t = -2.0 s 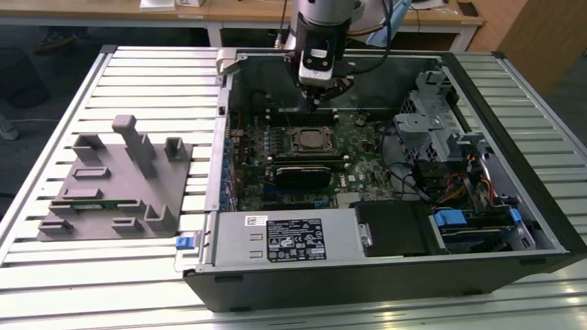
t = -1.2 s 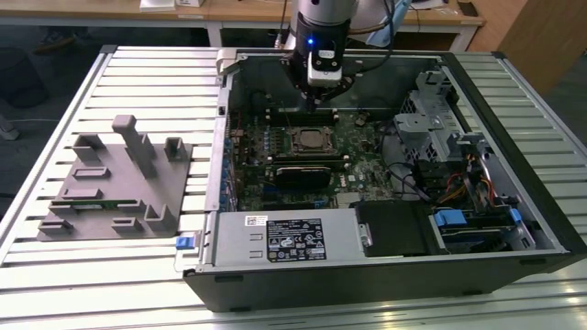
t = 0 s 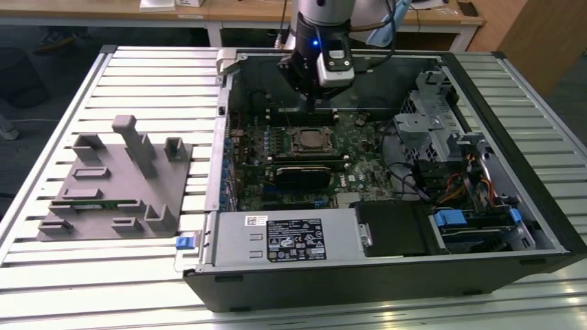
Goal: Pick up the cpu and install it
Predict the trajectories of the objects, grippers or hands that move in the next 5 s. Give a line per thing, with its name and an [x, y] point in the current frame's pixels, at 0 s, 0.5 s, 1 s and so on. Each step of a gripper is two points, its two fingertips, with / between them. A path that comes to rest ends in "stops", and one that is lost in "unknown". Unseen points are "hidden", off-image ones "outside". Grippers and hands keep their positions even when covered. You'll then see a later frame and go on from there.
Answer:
gripper: [310, 114]/[310, 114] [310, 114]/[310, 114] [310, 114]/[310, 114] [310, 114]/[309, 114] [309, 114]/[308, 114] [305, 114]/[305, 114] [303, 114]/[303, 114] [300, 115]/[300, 115] [296, 115]/[296, 115] [292, 117]/[292, 116] [291, 118]/[291, 118]

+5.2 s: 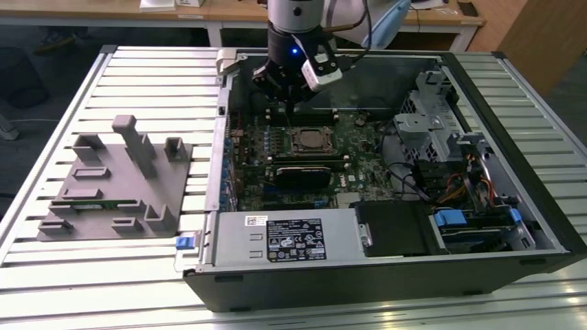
gripper: [290, 118]/[289, 118] [285, 119]/[285, 119] [282, 119]/[281, 119] [280, 118]/[279, 118] [278, 115]/[278, 115] [277, 113]/[277, 113] [277, 112]/[277, 112] [278, 111]/[277, 111] [280, 111]/[280, 111] stops

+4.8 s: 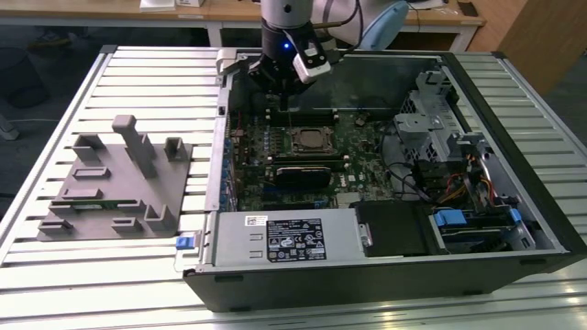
thin metal CPU socket lever: [290, 116] [290, 116] [293, 117] [300, 119] [307, 120] stops
gripper: [284, 111]/[284, 111] [285, 111]/[284, 111] [287, 111]/[287, 111] [290, 111]/[289, 111] [292, 111]/[292, 111] [294, 111]/[293, 111] [296, 111]/[295, 111] stops

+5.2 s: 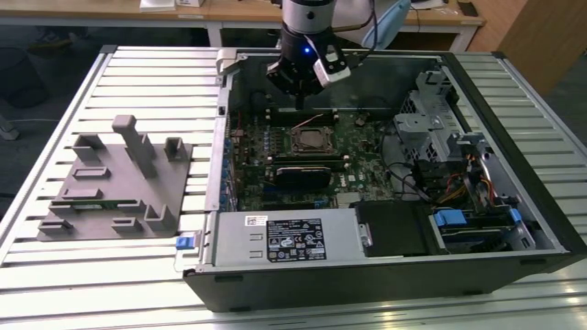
gripper: [299, 109]/[299, 109] [300, 111]/[299, 111] [302, 112]/[302, 112] [303, 114]/[303, 114] [305, 116]/[304, 116] [306, 116]/[306, 116] [308, 117]/[308, 117] [310, 117]/[310, 117] [312, 118]/[312, 118] stops

